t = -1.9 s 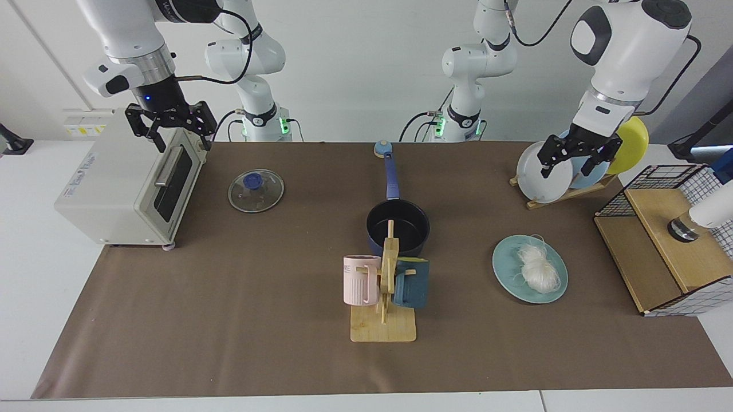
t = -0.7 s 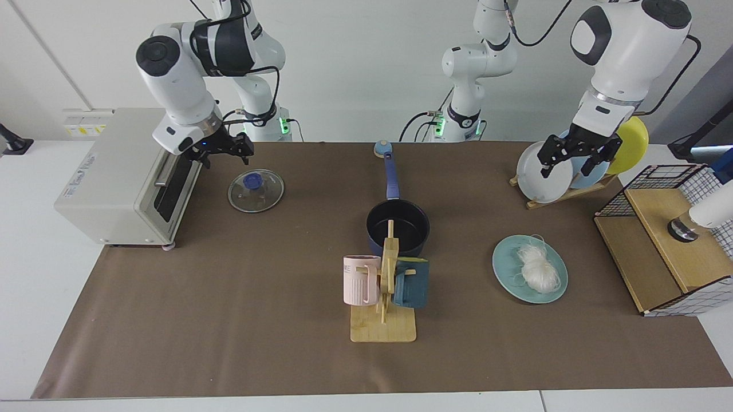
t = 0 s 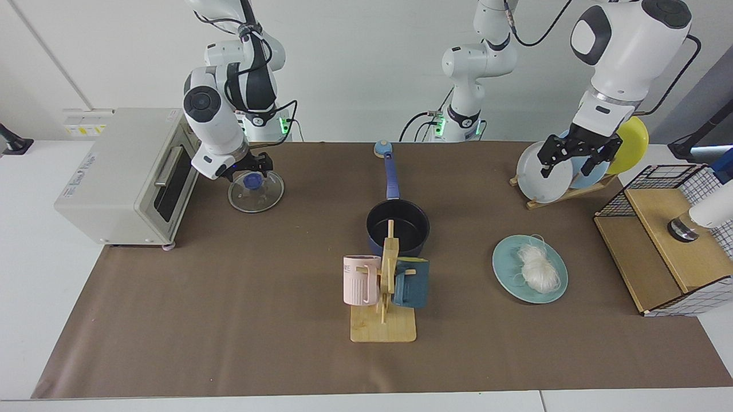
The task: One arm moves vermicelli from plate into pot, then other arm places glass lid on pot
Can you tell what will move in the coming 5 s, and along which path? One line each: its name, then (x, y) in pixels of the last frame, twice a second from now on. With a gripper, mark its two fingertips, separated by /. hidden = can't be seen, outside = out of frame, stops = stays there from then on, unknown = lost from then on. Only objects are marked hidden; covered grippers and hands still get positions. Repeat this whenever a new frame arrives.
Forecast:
white vermicelli bundle: (538, 269) (538, 269) (538, 269) (539, 270) (539, 272) (530, 264) (500, 234) (448, 216) (407, 220) (404, 231) (402, 236)
robot's left gripper: (546, 175)/(583, 173) (552, 182)/(589, 179) (543, 236)/(575, 230) (530, 270)/(558, 263) (524, 275)/(550, 268) (528, 276)/(542, 272) (519, 245)/(534, 242) (428, 213)/(443, 210) (391, 218)/(405, 216) (390, 233)/(402, 231) (402, 235)/(432, 227)
robot's right gripper: (234, 180)/(265, 176) (239, 189)/(268, 185) (241, 187)/(269, 184) (249, 187)/(263, 185) (242, 188)/(257, 187) (244, 176)/(260, 176) (240, 182)/(258, 181) (237, 181)/(255, 180) (237, 182)/(254, 181) (238, 183)/(255, 182) (242, 185)/(259, 185)

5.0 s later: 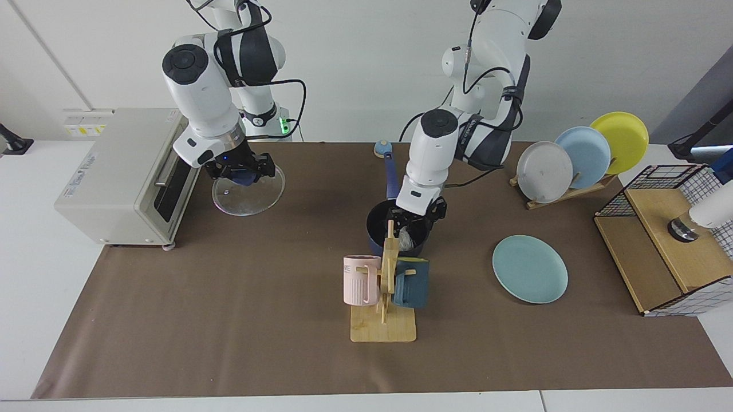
glass lid with blue knob: (249, 189) (289, 192) (348, 191) (389, 214) (397, 225) stops
robot's left gripper: (398, 236)/(428, 228) (465, 215)/(499, 209) (539, 172)/(575, 169) (541, 168)/(576, 166) stops
robot's right gripper: (241, 185)/(259, 184) (285, 187)/(301, 188) (343, 187)/(359, 190) (382, 209)/(397, 213) (391, 220)/(406, 225) stops

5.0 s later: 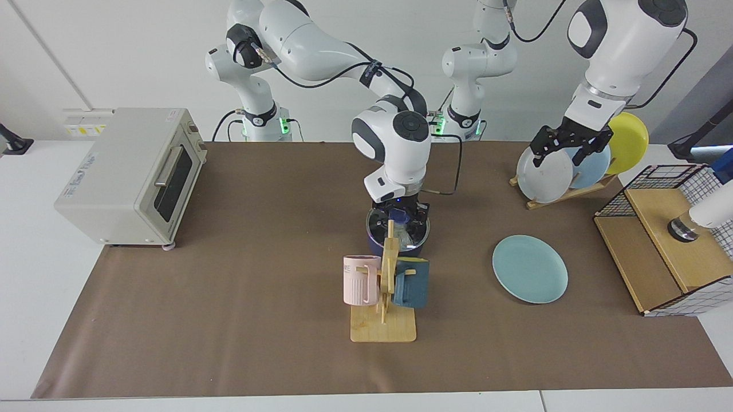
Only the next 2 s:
robot's right gripper: (390, 220)/(407, 225) (383, 212)/(414, 222) (358, 192)/(394, 198) (259, 196)/(298, 201) (172, 185)/(214, 189)

